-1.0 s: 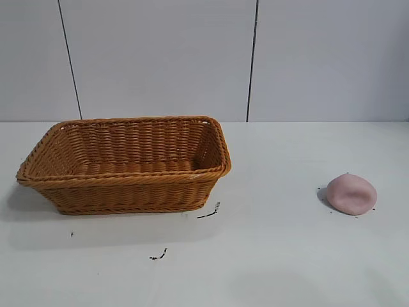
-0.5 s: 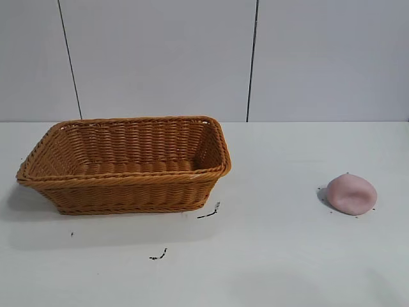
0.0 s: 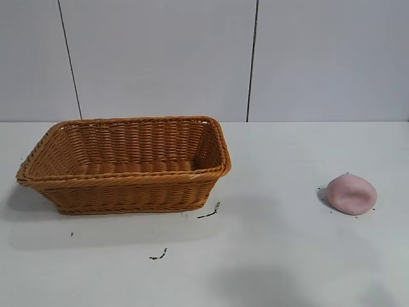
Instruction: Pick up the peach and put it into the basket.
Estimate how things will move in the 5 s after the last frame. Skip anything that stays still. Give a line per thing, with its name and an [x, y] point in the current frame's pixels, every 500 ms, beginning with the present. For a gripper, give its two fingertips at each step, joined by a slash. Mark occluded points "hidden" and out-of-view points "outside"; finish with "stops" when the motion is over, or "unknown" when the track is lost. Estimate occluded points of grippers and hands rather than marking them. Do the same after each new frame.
pink peach: [351, 194] [351, 194] [351, 194] [351, 194] [344, 180] [310, 121] [277, 62] [230, 79] [177, 132] [143, 166] [144, 167]
black robot gripper: outside outside outside outside [323, 182]/[367, 180] [294, 123]/[328, 119] [265, 64]/[289, 58] [220, 75]/[249, 65] [167, 118]/[208, 104] [151, 126]/[199, 112] [226, 77]/[274, 70]

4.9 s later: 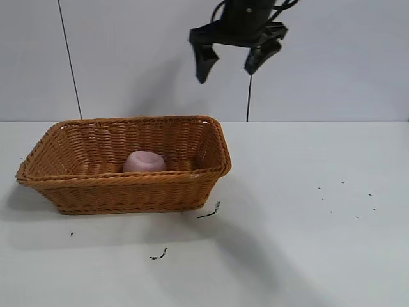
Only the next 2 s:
black robot gripper: [202, 82]/[249, 74] [298, 60]/[350, 58] outside outside outside

